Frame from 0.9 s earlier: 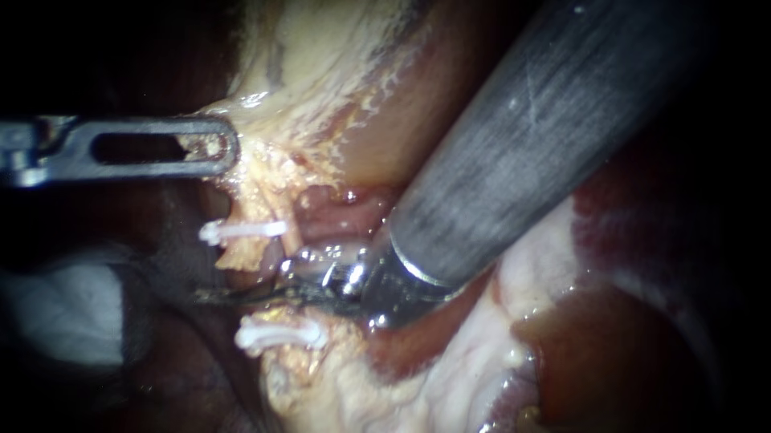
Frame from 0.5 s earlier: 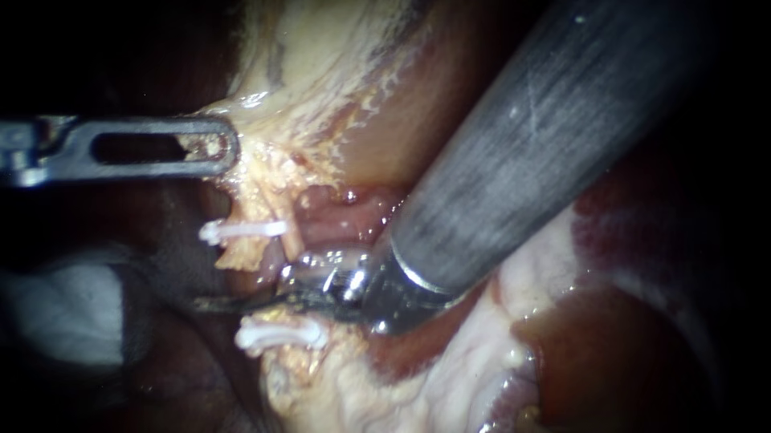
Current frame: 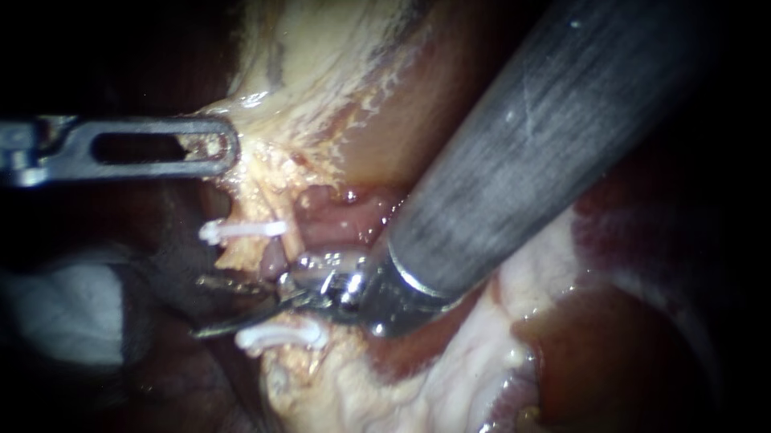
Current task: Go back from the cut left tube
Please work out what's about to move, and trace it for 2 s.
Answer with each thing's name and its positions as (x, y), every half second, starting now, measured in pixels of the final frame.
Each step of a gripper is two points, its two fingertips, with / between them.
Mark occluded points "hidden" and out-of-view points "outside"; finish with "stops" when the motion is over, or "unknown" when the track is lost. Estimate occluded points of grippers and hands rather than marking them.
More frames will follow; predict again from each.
right gripper (curved scissors): (196, 280)/(192, 333) (227, 307)/(231, 369) (310, 278)/(322, 350) (394, 249)/(414, 332) (478, 220)/(505, 313)

